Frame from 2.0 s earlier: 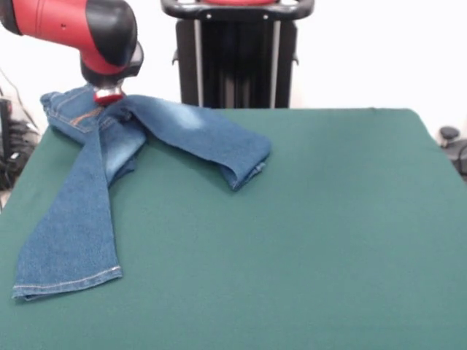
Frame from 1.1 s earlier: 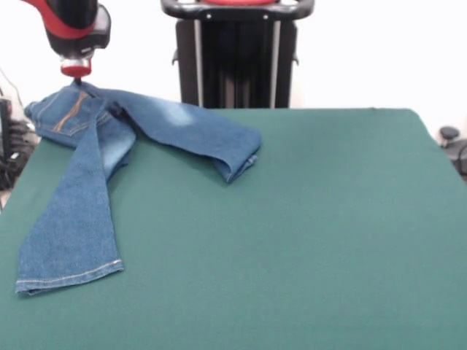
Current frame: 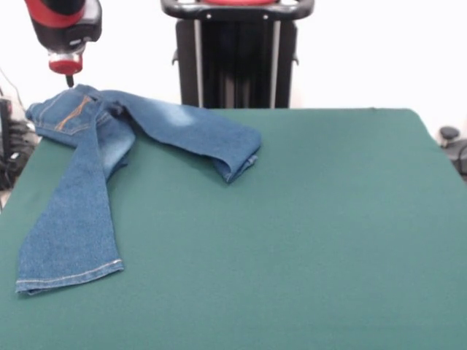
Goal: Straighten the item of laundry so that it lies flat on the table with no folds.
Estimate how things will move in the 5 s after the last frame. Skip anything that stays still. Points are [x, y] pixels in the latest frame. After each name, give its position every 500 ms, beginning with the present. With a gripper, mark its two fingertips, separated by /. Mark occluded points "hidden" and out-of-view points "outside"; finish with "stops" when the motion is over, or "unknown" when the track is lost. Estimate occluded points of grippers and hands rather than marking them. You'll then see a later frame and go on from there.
blue denim jeans: [108, 165] [108, 165] [109, 165] [113, 164] [118, 163] stops
gripper: [71, 82]/[70, 63] [80, 88]/[79, 69] [102, 98]/[100, 79] [135, 114]/[130, 95] [155, 127]/[149, 110] [155, 128]/[150, 111] [155, 128]/[150, 110] [157, 127]/[154, 109] [157, 123]/[155, 104] [169, 125]/[166, 106] [190, 145]/[185, 128]

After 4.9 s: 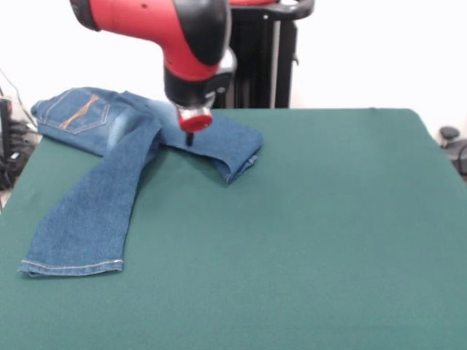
blue denim jeans: [120, 163] [120, 163] [120, 163] [118, 163] [108, 162] [90, 161] [70, 157] stops
gripper: [187, 141]/[182, 123] [196, 152]/[190, 135] [195, 152]/[190, 135] [190, 152]/[184, 135] [147, 147]/[135, 128] [98, 131]/[86, 112] [57, 125]/[48, 106] [53, 128]/[44, 110] [53, 130]/[49, 112] [55, 130]/[54, 114] [63, 134]/[62, 118]

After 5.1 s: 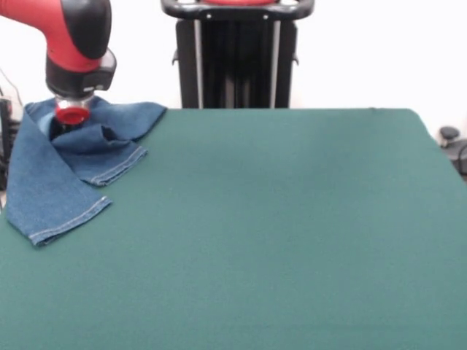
gripper: [67, 135]/[65, 119] [91, 141]/[89, 124] [94, 140]/[93, 123] [90, 132]/[90, 115] [91, 124]/[91, 107] [99, 136]/[98, 119] [103, 158]/[102, 141] [108, 172]/[107, 154] [114, 184]/[112, 167] [115, 188]/[111, 171] [110, 183]/[110, 182]

